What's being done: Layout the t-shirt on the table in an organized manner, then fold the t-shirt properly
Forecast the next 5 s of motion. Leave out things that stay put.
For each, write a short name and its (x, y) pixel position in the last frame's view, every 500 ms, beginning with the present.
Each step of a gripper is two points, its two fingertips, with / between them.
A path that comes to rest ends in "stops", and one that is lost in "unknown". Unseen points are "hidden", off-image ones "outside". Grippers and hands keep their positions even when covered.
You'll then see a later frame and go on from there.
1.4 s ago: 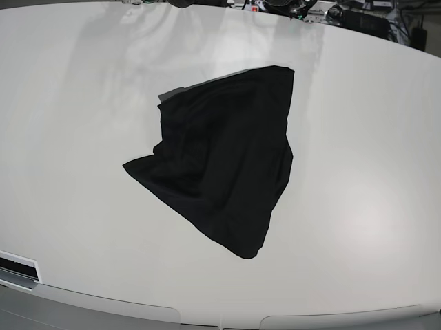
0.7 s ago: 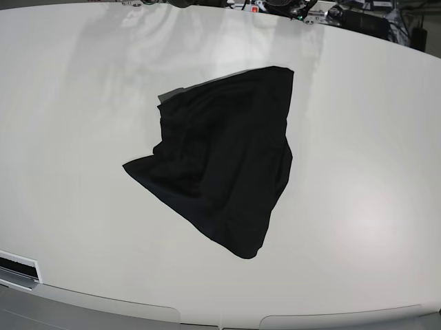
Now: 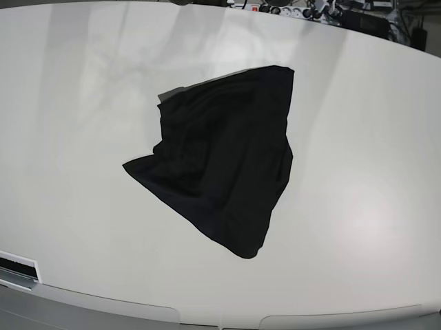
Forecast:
black t-shirt: (223, 152) (223, 152) (223, 152) (223, 152) (223, 152) (222, 152) (201, 166) (146, 148) (147, 146) (147, 145) (145, 143)
robot's left gripper: outside outside (358, 70)/(358, 70) (320, 97)/(320, 97) (324, 85)/(324, 85) (324, 85)/(324, 85) (325, 86)/(325, 86) (330, 94)/(318, 84) (326, 134)/(304, 121) (268, 145)/(248, 139) (235, 161)/(233, 160)
robot's right gripper: outside outside (115, 28)/(114, 28) (175, 138)/(151, 151) (205, 128)/(182, 138) (190, 145)/(187, 146) (130, 213)/(126, 214) (17, 193)/(14, 192) (36, 168)/(33, 168) (40, 160)/(37, 160) (40, 158)/(37, 158)

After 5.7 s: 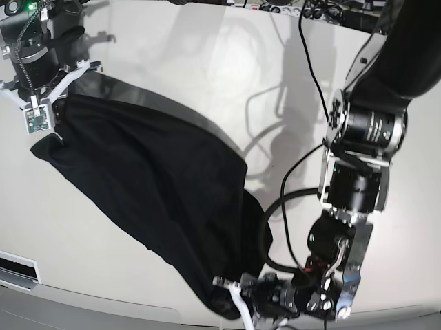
black t-shirt: (165, 186) (158, 176) (154, 169) (151, 164) (151, 164) (151, 163) (150, 162) (141, 182) (164, 180) (200, 148) (205, 140)
robot's left gripper: (230, 296)/(229, 295) (196, 297)/(195, 295) (207, 302)/(186, 278) (268, 263)/(243, 262) (279, 181)/(258, 187) (251, 175)/(228, 183) (235, 172)/(234, 172) (244, 249)/(243, 249) (275, 256)/(274, 256) (317, 150)/(316, 149) (325, 156)/(325, 155)
robot's right gripper: (59, 126)/(56, 127) (118, 80)/(115, 81) (82, 94)/(79, 95) (82, 94)/(79, 95) (82, 96)/(79, 97) (82, 99)/(79, 100) (82, 99)/(79, 100) (78, 100)/(75, 101) (80, 103)/(77, 104) (149, 69)/(146, 71) (133, 124)/(100, 140)

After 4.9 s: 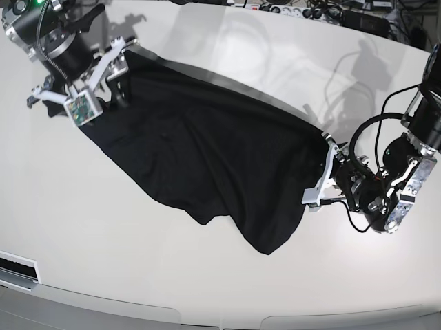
black t-shirt: (204, 142) (209, 133) (209, 134) (209, 135) (204, 141) (177, 154) (156, 151) (153, 150) (153, 150) (152, 152) (193, 156)
robot's left gripper: (325, 155)/(325, 154) (323, 164)/(322, 163) (324, 210)/(305, 188) (326, 221)/(306, 202) (325, 216)/(305, 197) (325, 217)/(305, 198) (323, 218)/(303, 199) (322, 219)/(302, 200) (322, 219)/(302, 200) (327, 228)/(306, 211) (338, 242)/(316, 230)
robot's right gripper: (129, 109)/(97, 125) (159, 134)/(130, 153) (152, 192)/(130, 198) (167, 197)/(148, 197) (163, 208)/(161, 208) (70, 227)/(68, 227) (27, 177)/(13, 169) (99, 146)/(81, 158) (183, 69)/(169, 88) (167, 74)/(166, 75) (266, 155)/(264, 156)

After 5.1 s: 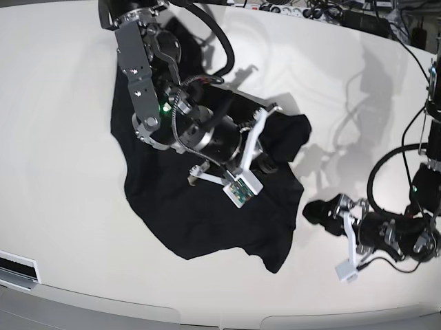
black t-shirt: (203, 157) (206, 155) (209, 153) (209, 153) (209, 153) (209, 153) (200, 160) (184, 173) (178, 178) (174, 181) (170, 184)
robot's left gripper: (336, 229)/(314, 217) (343, 160)/(324, 148) (335, 99)/(322, 86) (292, 90)/(277, 76) (290, 101)/(273, 87) (289, 100)/(273, 86) (294, 100)/(278, 86) (295, 84)/(282, 71) (226, 73)/(214, 58) (188, 90)/(169, 73) (182, 122)/(167, 106)
robot's right gripper: (280, 166)/(278, 168) (234, 185)/(207, 204) (201, 146)/(178, 169) (194, 122)/(173, 146) (169, 79)/(148, 103) (166, 77)/(152, 90) (133, 140)/(131, 142) (82, 206)/(79, 207) (87, 220)/(84, 221) (80, 238)/(77, 239) (70, 236)/(67, 237)

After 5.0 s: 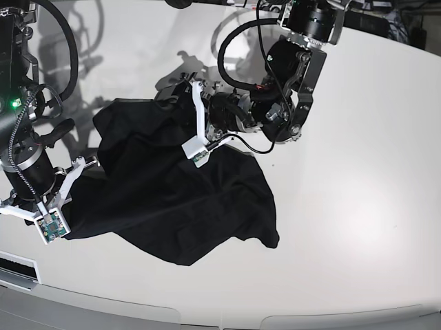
black t-shirt: (170, 184) (170, 184) (170, 184) (168, 191) (158, 203) (139, 211) (126, 196) (121, 190) (121, 190) (121, 190) (130, 208)
robot's left gripper: (182, 122)/(167, 106) (214, 134)/(196, 119) (195, 136)/(177, 122) (203, 180)/(202, 179) (212, 244)/(211, 243) (293, 260)/(292, 259) (371, 325)/(371, 324) (305, 197)/(285, 178) (244, 184)/(220, 165) (224, 177)/(199, 163) (196, 182)/(195, 182)
robot's right gripper: (70, 236)/(67, 237) (69, 234)/(66, 235) (69, 234)/(66, 235) (68, 234)/(66, 235) (66, 223)/(64, 224) (4, 242)/(2, 242) outside (0, 234)/outside (4, 235)/(2, 235) stops

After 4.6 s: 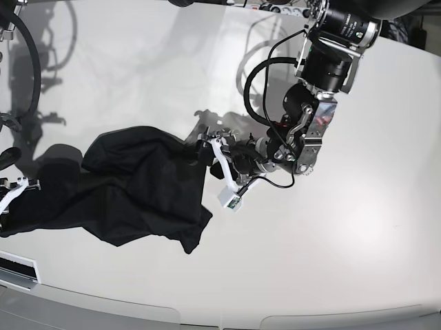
black t-shirt: (121, 190) (132, 213) (152, 246) (171, 243) (186, 201) (178, 242) (167, 257) (185, 198) (195, 181) (173, 261) (183, 250)
robot's left gripper: (220, 175)/(196, 162) (199, 197)/(198, 196) (263, 323)/(261, 322) outside (322, 189)/(321, 188) (321, 196)/(320, 195) outside (325, 173)/(324, 172) (344, 124)/(343, 123) outside (366, 246)/(365, 246)
robot's right gripper: (4, 235)/(2, 235) (4, 235)/(2, 235) outside (23, 228)/(21, 230) (72, 130)/(71, 131) (57, 194)/(55, 195) outside (75, 134)/(73, 135) (95, 75)/(94, 76) outside (33, 219)/(31, 220)

